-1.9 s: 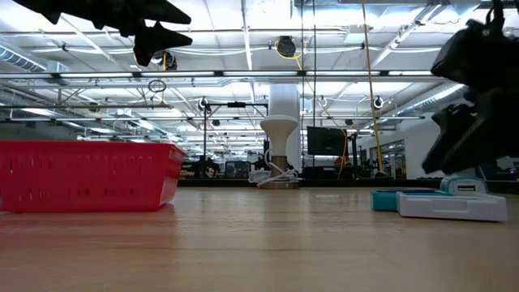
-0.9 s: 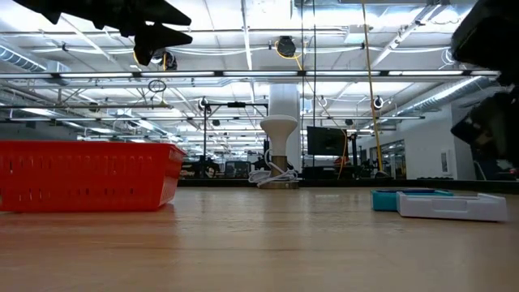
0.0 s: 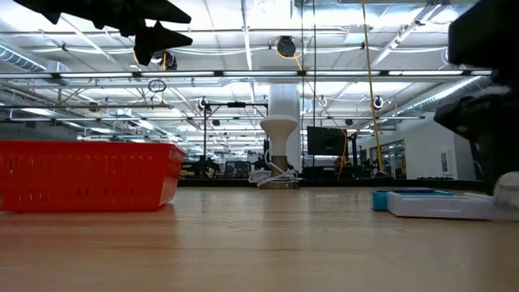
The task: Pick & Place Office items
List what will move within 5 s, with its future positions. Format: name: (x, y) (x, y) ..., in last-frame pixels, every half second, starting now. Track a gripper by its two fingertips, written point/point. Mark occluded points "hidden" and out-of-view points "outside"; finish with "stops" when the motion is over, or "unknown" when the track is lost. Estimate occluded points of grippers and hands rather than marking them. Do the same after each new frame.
white and teal USB charger: (511, 193) (482, 142) (453, 91) (387, 84) (339, 86) (334, 85) (329, 78) (327, 75) (326, 75) (257, 45) (167, 80)
robot's left gripper: (193, 41)/(191, 22) (193, 39)/(191, 24) (195, 29)/(194, 13) (197, 27)/(197, 6) (239, 53)/(241, 33) (291, 84)/(300, 74) (320, 61)/(333, 48) (323, 69)/(336, 60) (326, 72)/(333, 66) (258, 44)/(263, 38) (168, 79)/(173, 78)
robot's right gripper: outside/(504, 190) outside/(491, 201) (507, 124)/(475, 129) (363, 67)/(356, 70) (336, 97)/(333, 100) (334, 94)/(331, 97) (328, 82)/(325, 86) (327, 80)/(324, 84) (328, 76)/(324, 80) (332, 69)/(322, 82) (332, 71)/(323, 83)

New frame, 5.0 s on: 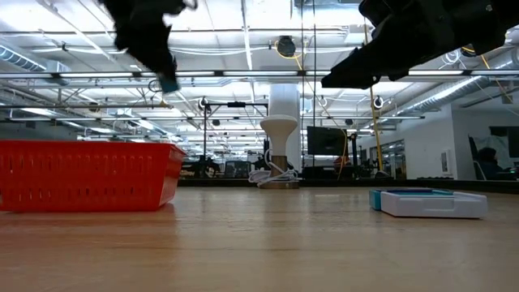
white and teal USB charger: (167, 80) (121, 140) hidden hidden hidden hidden hidden hidden hidden hidden hidden
robot's left gripper: (168, 79)/(173, 78) (125, 150)/(132, 149) (124, 169)/(132, 168) (122, 172)/(135, 170) (131, 166)/(146, 161) (164, 119)/(173, 106) (165, 38)/(165, 23) (148, 43)/(142, 28) (138, 43)/(128, 23) (141, 47)/(131, 25) (140, 44)/(132, 24)
robot's right gripper: (332, 71)/(323, 83) (331, 69)/(323, 82) (331, 68)/(322, 82) (331, 69)/(322, 82) (331, 69)/(322, 82) (333, 73)/(324, 85) (352, 56)/(342, 74) (406, 53)/(380, 80) (436, 164)/(411, 171) (439, 204)/(411, 201) (432, 200)/(415, 198)

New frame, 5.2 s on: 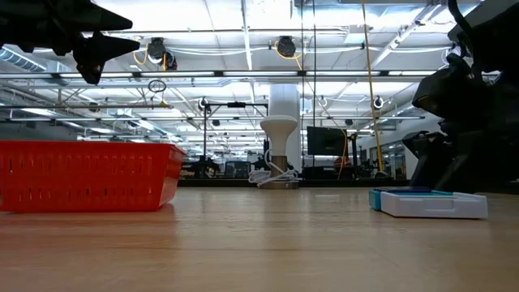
dark blue box: (405, 195) (373, 130) (350, 86) (330, 62) (314, 74) (304, 82) (305, 83) (304, 81) (275, 34) (223, 39) (160, 89)
robot's left gripper: (140, 43)/(133, 25) (142, 51)/(140, 34) (144, 68)/(147, 52) (169, 73)/(172, 55) (244, 77)/(256, 33) (286, 106)/(307, 67) (294, 111)/(313, 77) (307, 88)/(311, 78) (280, 38)/(282, 30) (216, 19)/(217, 10) (146, 68)/(146, 61)
robot's right gripper: (430, 198)/(413, 195) (387, 133)/(377, 132) (362, 92)/(355, 93) (337, 66)/(332, 67) (317, 87)/(314, 83) (315, 90)/(312, 86) (316, 92)/(312, 87) (316, 93)/(313, 88) (325, 73)/(323, 70) (348, 49)/(346, 55) (349, 53)/(347, 58)

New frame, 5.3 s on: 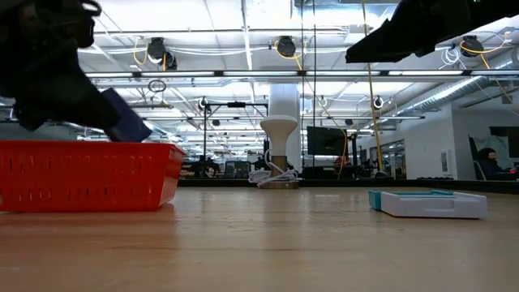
dark blue box: (122, 118) (107, 147) (109, 171) stops
teal box: (410, 201) (410, 201) (410, 201) (410, 201) (388, 199) (378, 198) (367, 189) (354, 177) (313, 126) (300, 97) (298, 88)
robot's left gripper: (121, 123)/(122, 119) (114, 145)/(116, 135) (110, 148)/(113, 126) (146, 62)/(144, 23) (167, 50)/(170, 18) (170, 55)/(174, 25) (170, 55)/(174, 25) (171, 55)/(175, 25) (180, 63)/(185, 33) (214, 82)/(220, 50) (269, 68)/(278, 34)
robot's right gripper: (349, 53)/(347, 58) (349, 53)/(347, 59) (360, 42)/(350, 54) (396, 111)/(382, 123) (413, 192)/(396, 189) (404, 196)/(386, 188) (396, 201)/(382, 197) (372, 182)/(359, 175) (325, 133)/(318, 124) (310, 104)/(306, 94) (304, 94)/(301, 84)

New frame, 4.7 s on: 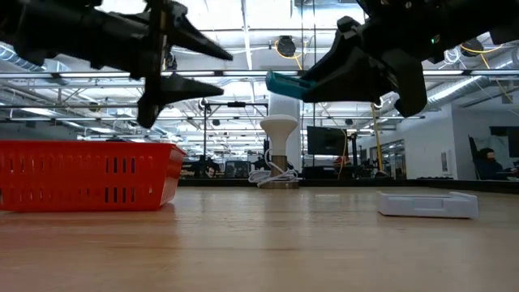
teal box: (294, 87) (301, 88) (301, 90) (301, 96) (298, 86) (297, 55) (297, 42) (298, 45) (290, 30) (204, 16) (138, 63)
robot's left gripper: (224, 89)/(232, 58) (278, 72)/(290, 41) (277, 76)/(289, 47) (279, 72)/(291, 42) (290, 27)/outside (288, 44)/(297, 10) (287, 50)/(296, 17) (289, 44)/(293, 27) (281, 26)/(283, 16) (200, 10)/(200, 1) (116, 73)/(115, 65)
robot's right gripper: (305, 96)/(302, 87) (308, 97)/(306, 86) (310, 92)/(308, 82) (315, 101)/(311, 94) (317, 100)/(310, 93) (306, 68)/(305, 59) (307, 50)/(308, 40) (308, 52)/(308, 43) (308, 43)/(312, 39) (339, 38)/(340, 40) (348, 34)/(349, 40)

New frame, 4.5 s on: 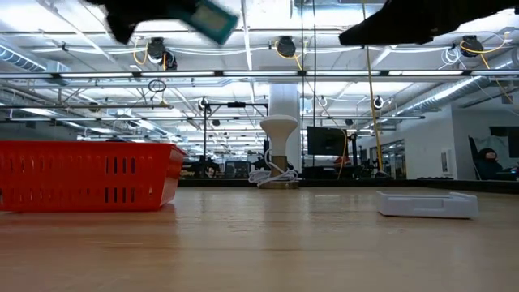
dark blue box: (109, 171) (109, 171) (109, 171) (111, 172) (122, 178) (123, 189) (122, 195) stops
teal box: (204, 16) (138, 63) (89, 93) (72, 122) (67, 166) (66, 191) stops
white box: (427, 205) (427, 205) (427, 205) (427, 205) (427, 205) (427, 205) (427, 205) (424, 205) (393, 162) (340, 87) (318, 57)
robot's left gripper: (200, 10)/(200, 1) (116, 73)/(115, 65) (86, 90)/(83, 83) (66, 117)/(63, 110) (57, 131)/(51, 119) (63, 122)/(56, 103) (105, 88)/(103, 60) (146, 78)/(150, 49) (173, 86)/(178, 63) (212, 75)/(222, 29) (274, 79)/(291, 23)
robot's right gripper: (339, 38)/(340, 40) (348, 34)/(349, 40) (348, 34)/(349, 40) (348, 34)/(349, 40) (348, 34)/(349, 40) (378, 45)/(359, 74) (438, 167)/(403, 174) (433, 218)/(404, 208) (410, 179)/(395, 174) (341, 91)/(336, 90) (320, 56)/(317, 56)

